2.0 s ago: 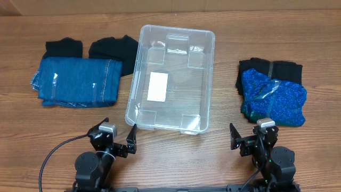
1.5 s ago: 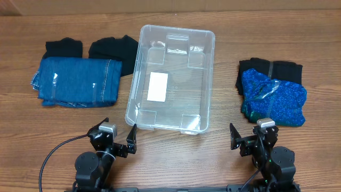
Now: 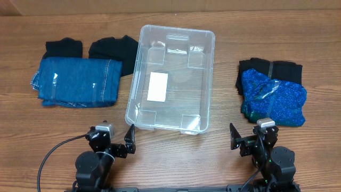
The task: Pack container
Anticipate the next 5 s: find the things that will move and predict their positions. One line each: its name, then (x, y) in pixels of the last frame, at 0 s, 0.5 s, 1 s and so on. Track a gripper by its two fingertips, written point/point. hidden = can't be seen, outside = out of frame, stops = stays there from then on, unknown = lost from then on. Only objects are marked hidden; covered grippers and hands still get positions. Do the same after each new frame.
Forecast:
folded blue jeans: (78, 82) (78, 82) (78, 82) (78, 82) (79, 81) (80, 80) (81, 82) (83, 76) (101, 51) (164, 56) (177, 63)
small folded black garment: (63, 66) (63, 66) (63, 66) (63, 66) (64, 65) (67, 64) (70, 66) (73, 67) stops
robot's left gripper: (107, 121)/(133, 125) (83, 99)/(111, 92) (57, 112)/(71, 96) (62, 116)/(70, 97) (71, 109)/(77, 92) (78, 92)/(80, 87) (82, 92)/(83, 90) (78, 82)/(79, 80) (103, 67)/(105, 70) (151, 53)/(151, 54) (165, 58)/(165, 59)

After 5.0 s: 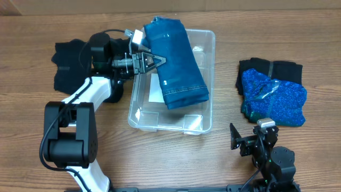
folded blue jeans: (177, 63) (186, 80) (177, 82) stops
robot's left gripper: (165, 58)/(165, 59) (172, 59)/(170, 66) (167, 50)/(165, 50) (162, 50)/(170, 49) (123, 55)/(140, 57) (58, 84)/(86, 78) (47, 94)/(80, 86) (51, 93)/(81, 84) (57, 94)/(84, 85) (61, 95)/(95, 100) (61, 96)/(96, 102)
robot's right gripper: (231, 124)/(258, 119) (231, 124)/(258, 119) (231, 124)/(258, 119) (231, 124)/(258, 119) (231, 124)/(258, 119) (231, 124)/(258, 119) (232, 124)/(259, 119) (226, 123)/(242, 124) (237, 118)/(261, 124) (262, 119)/(290, 130) (278, 98)/(306, 111)

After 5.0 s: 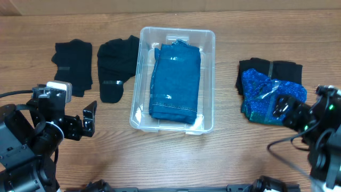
blue sequin garment: (273, 99) (273, 99) (273, 99) (272, 99) (265, 98) (268, 92) (286, 75) (282, 82) (275, 97) (268, 106) (261, 113)
large folded black garment: (270, 79) (270, 79) (270, 79) (270, 79) (264, 76) (264, 74) (282, 76) hidden (278, 92) (279, 96) (280, 99)
robot's right gripper: (278, 98)/(306, 111) (321, 84)/(340, 105) (296, 91)/(313, 103) (288, 93)/(302, 102) (275, 94)/(283, 97) (283, 88)/(283, 89) (302, 68)/(304, 69) (297, 68)/(300, 71) (287, 83)/(296, 90) (273, 102)/(288, 117) (289, 94)/(309, 113)

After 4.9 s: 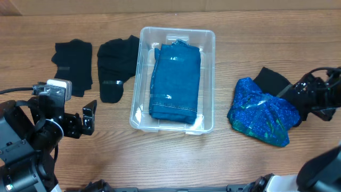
blue sequin garment: (262, 113) (260, 113) (254, 111) (256, 98) (221, 74) (176, 47) (173, 52) (171, 58) (172, 61) stops
robot's right gripper: (290, 91)/(309, 110) (272, 117)/(289, 137) (261, 115)/(273, 125) (261, 106)/(262, 107) (245, 41)/(247, 41) (179, 45)/(180, 45) (173, 53)/(174, 54) (175, 56)/(176, 57) (186, 44)/(208, 54) (227, 39)/(254, 48) outside

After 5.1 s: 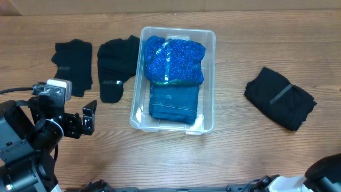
large folded black garment: (280, 99) (280, 99) (277, 96) (272, 92) (255, 60) (208, 74) (175, 95) (172, 103) (175, 106) stops
robot's right gripper: (340, 93)/outside (301, 106)/(310, 127) (295, 101)/(303, 120) (286, 102)/(287, 103) (298, 41)/(299, 42) (211, 69)/(212, 69) (179, 83)/(180, 84) (177, 89)/(189, 97) (200, 82)/(207, 83) (250, 125)/(250, 125) (236, 140)/(269, 129)

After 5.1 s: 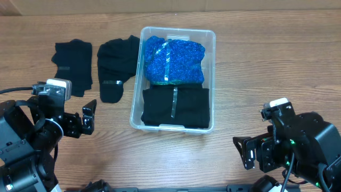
small folded black garment: (73, 67) (73, 67) (73, 67) (73, 67) (76, 66) (58, 64) (97, 43) (157, 45) (178, 34) (176, 45) (174, 53)
robot's left gripper: (61, 95)/(96, 101) (33, 78)/(66, 74) (49, 80)/(70, 73) (50, 76)/(70, 70) (73, 70)/(75, 70) (54, 54)/(55, 54) (92, 40)/(93, 41) (154, 46)/(155, 47) (170, 31)/(170, 32) (182, 34)/(182, 35) (160, 56)/(161, 57)

